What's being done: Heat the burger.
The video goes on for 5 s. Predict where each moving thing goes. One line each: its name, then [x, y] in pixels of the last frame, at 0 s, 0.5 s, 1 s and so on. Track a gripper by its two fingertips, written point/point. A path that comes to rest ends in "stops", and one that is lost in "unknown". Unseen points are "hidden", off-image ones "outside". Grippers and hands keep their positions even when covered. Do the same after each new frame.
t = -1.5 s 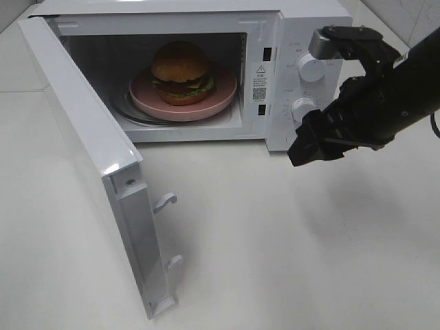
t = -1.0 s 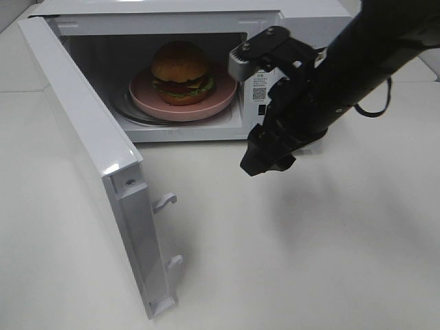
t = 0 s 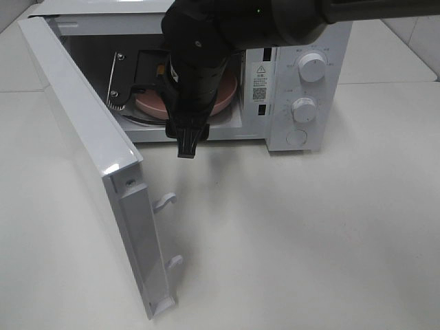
pink plate: [183, 93] [183, 93] [183, 93] [183, 93] [183, 94] [183, 95] [184, 96] [186, 99] [185, 102] [192, 109] [221, 126]
burger: [182, 74] [182, 74] [182, 74] [182, 74] [181, 75] [181, 76] [182, 76] [183, 80] [180, 81] [188, 86] [218, 102]
right gripper: [173, 133]/[175, 105] [171, 130]/[173, 102] [170, 127]/[172, 99] [171, 125]/[173, 103] [173, 122]/[174, 109] [175, 121]/[175, 113] [176, 122]/[177, 115] [181, 126]/[181, 119] [186, 130]/[187, 123] [206, 138]/[206, 131] [249, 156]/[250, 148]

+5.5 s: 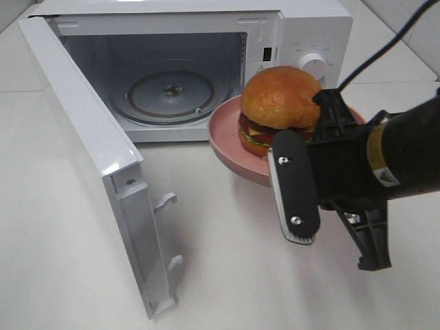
pink plate: [287, 140] [389, 149] [433, 171] [436, 183] [422, 192] [414, 197] stops
burger: [283, 113] [389, 123] [437, 142] hidden hidden [422, 175] stops
right gripper: [324, 172]/[325, 164] [423, 182]/[424, 173] [434, 197]/[434, 189] [414, 197]/[416, 188] [390, 212]/[395, 196] [380, 200]/[393, 179] [393, 148]/[422, 125] outside outside outside outside

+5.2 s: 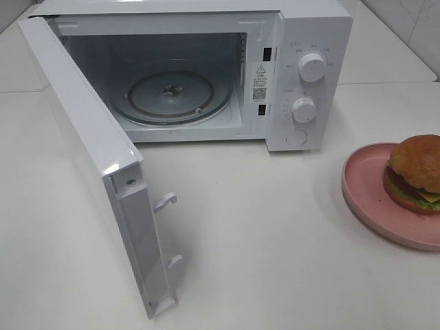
white microwave door: [100, 161] [100, 161] [100, 161] [100, 161] [103, 159] [128, 141] [158, 101] [157, 89] [156, 88] stops
left gripper: outside outside outside outside [41, 134]/[42, 120] [86, 122]/[88, 108] [140, 108]/[142, 95] [180, 101]/[183, 89] [222, 99]/[226, 87] [265, 98]/[269, 87] [274, 103]/[279, 92]

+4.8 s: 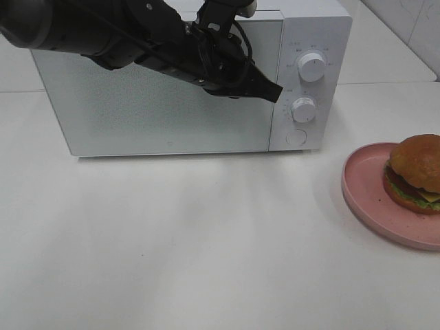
left gripper: [276, 100]/[281, 89] [270, 109]/[276, 98] [223, 122]/[235, 107] [141, 129]/[155, 104] [26, 130]/[37, 87] outside outside outside outside outside outside

